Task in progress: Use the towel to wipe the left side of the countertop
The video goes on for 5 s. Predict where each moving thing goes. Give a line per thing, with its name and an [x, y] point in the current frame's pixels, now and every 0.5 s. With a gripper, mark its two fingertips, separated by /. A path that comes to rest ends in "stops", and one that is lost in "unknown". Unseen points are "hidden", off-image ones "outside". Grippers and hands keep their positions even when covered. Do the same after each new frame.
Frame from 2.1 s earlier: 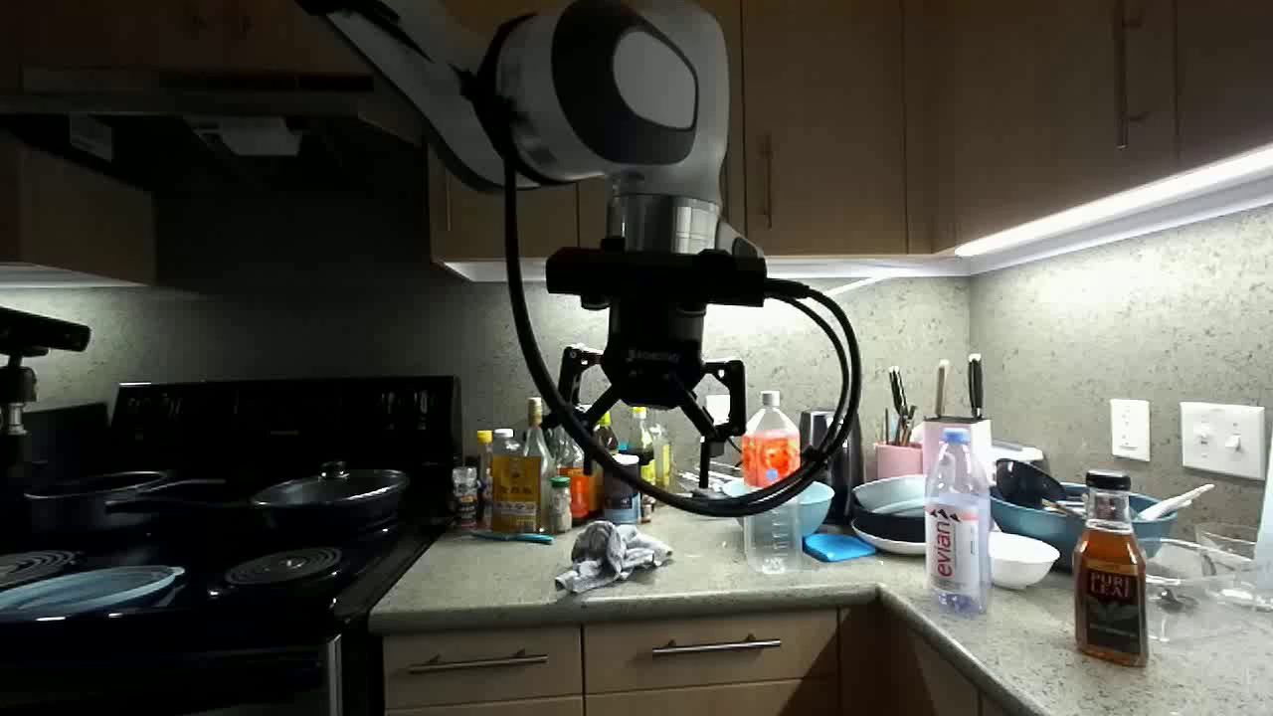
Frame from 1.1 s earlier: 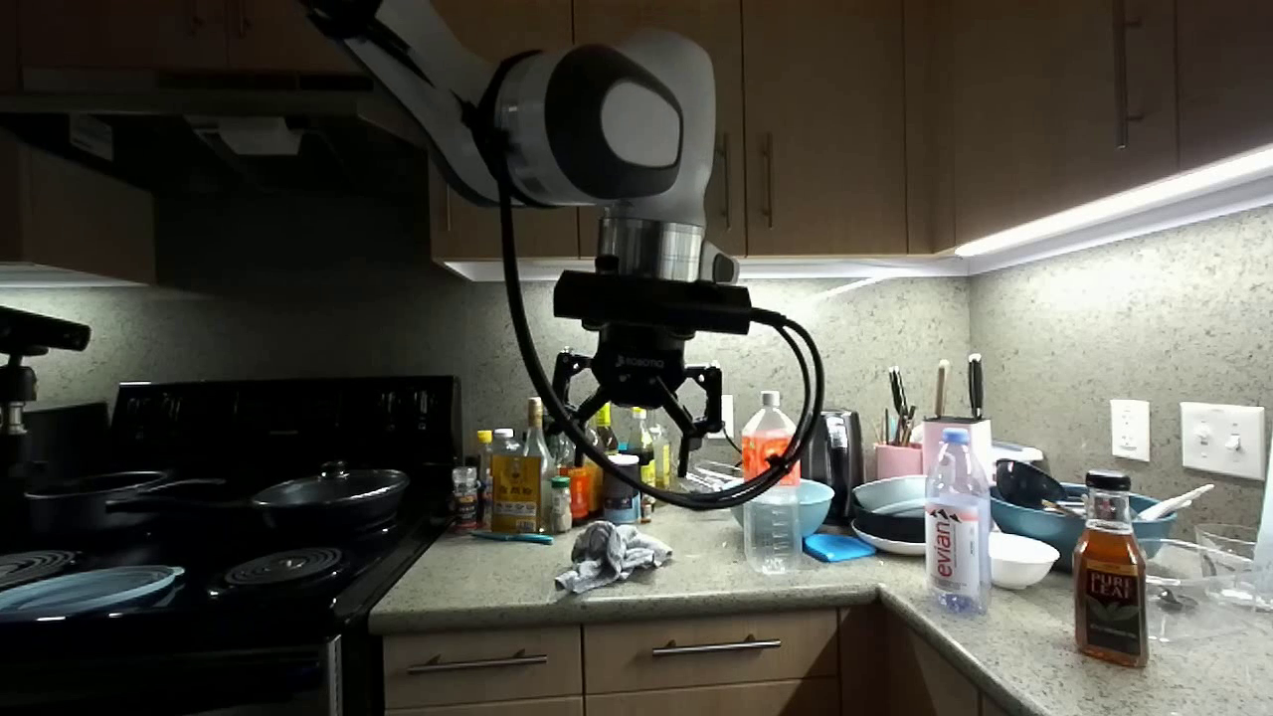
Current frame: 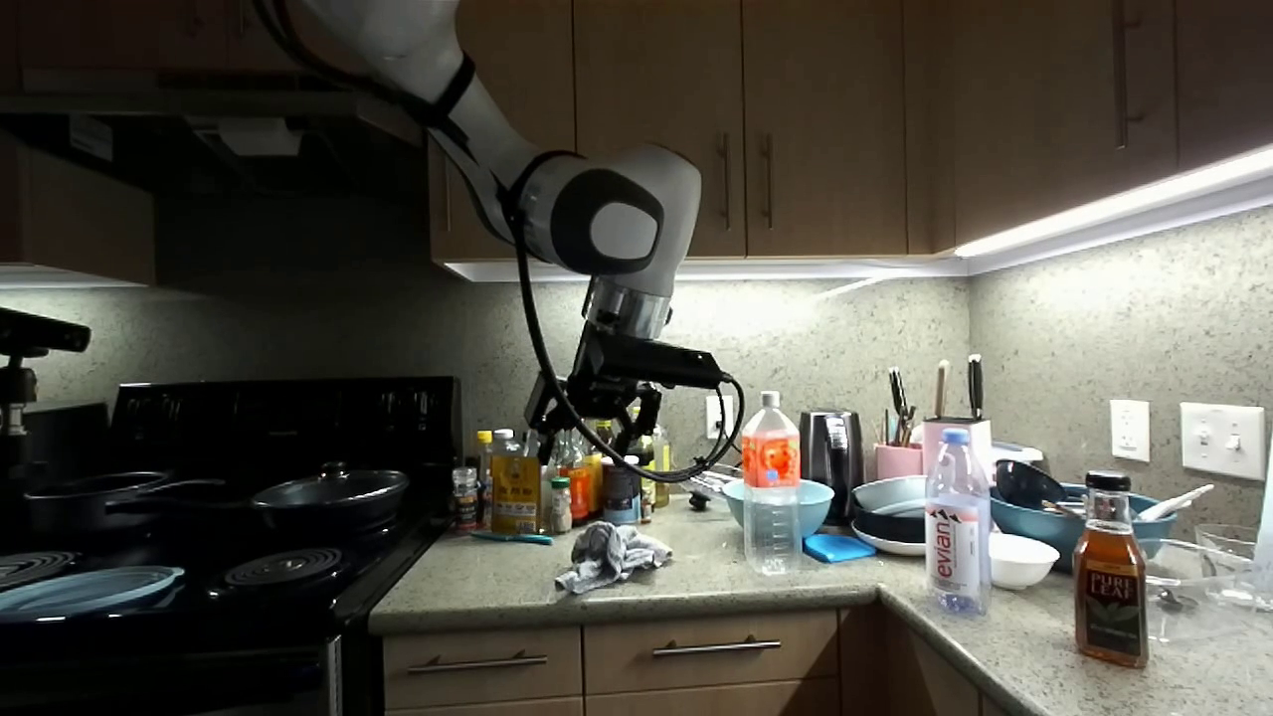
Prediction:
gripper: [614, 465]/[546, 463] [626, 450]/[566, 457] [609, 483]/[555, 490] [598, 522]/[545, 526] [593, 525]/[542, 532] [590, 526]/[545, 541] [608, 520]/[568, 543] [620, 533]/[583, 560] [623, 553]/[584, 579] [611, 553]/[568, 571] [612, 531]/[572, 554]

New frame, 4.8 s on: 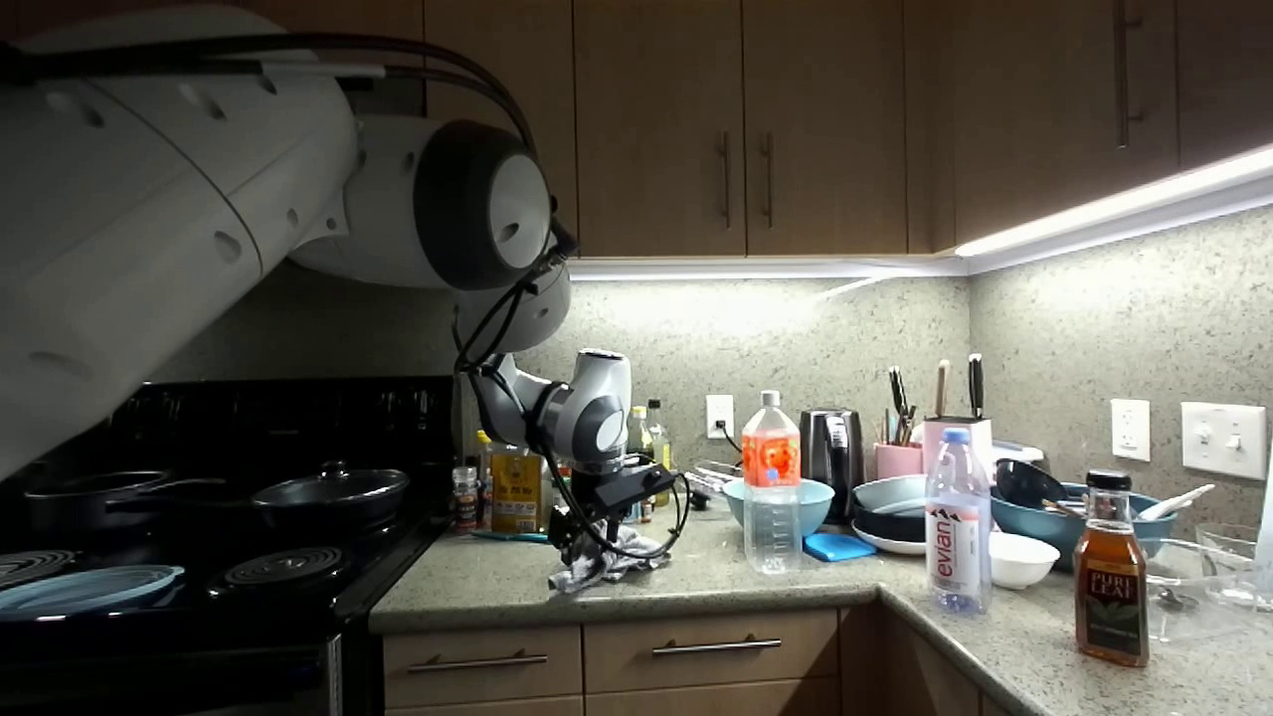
grey and white towel: [607, 559] [607, 559] [607, 559] [608, 559] [612, 560] [622, 564] [606, 569] [544, 581] [519, 589] [556, 583] [605, 569]
gripper: [611, 544]/[569, 563] [609, 520]/[573, 546] [606, 525]/[569, 552] [598, 540]/[573, 557] [598, 553]/[591, 556] [631, 576]/[625, 578] [584, 584]/[579, 585] [510, 575]/[505, 575] [493, 590]/[489, 589] [543, 598]/[538, 598] [598, 578]/[593, 580]

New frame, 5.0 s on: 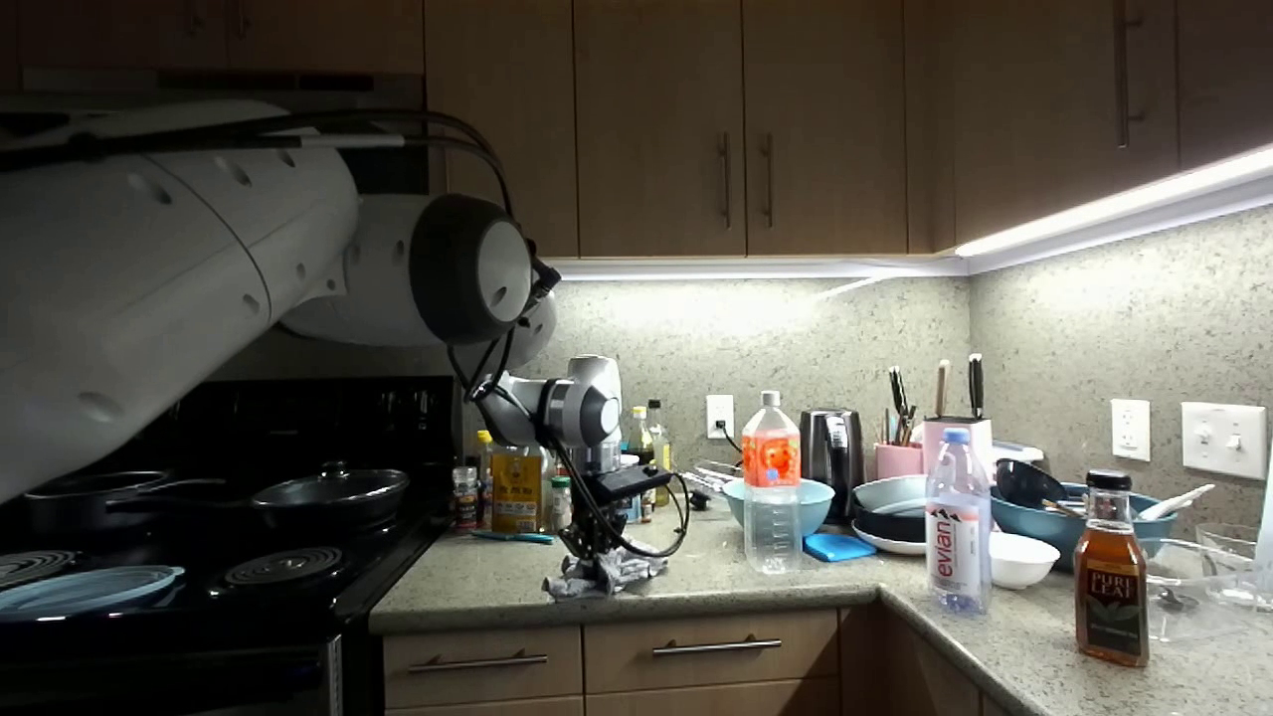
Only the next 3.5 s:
grey and white towel: [605, 569] [667, 561] [684, 563] [643, 561] [587, 563] [566, 568] [545, 572] [525, 577]
gripper: [598, 578]/[593, 580] [656, 570]/[652, 574] [674, 575]/[670, 579] [629, 572]/[625, 574] [572, 572]/[567, 573] [509, 575]/[500, 574] [511, 572]/[490, 568] [510, 573]/[489, 569]

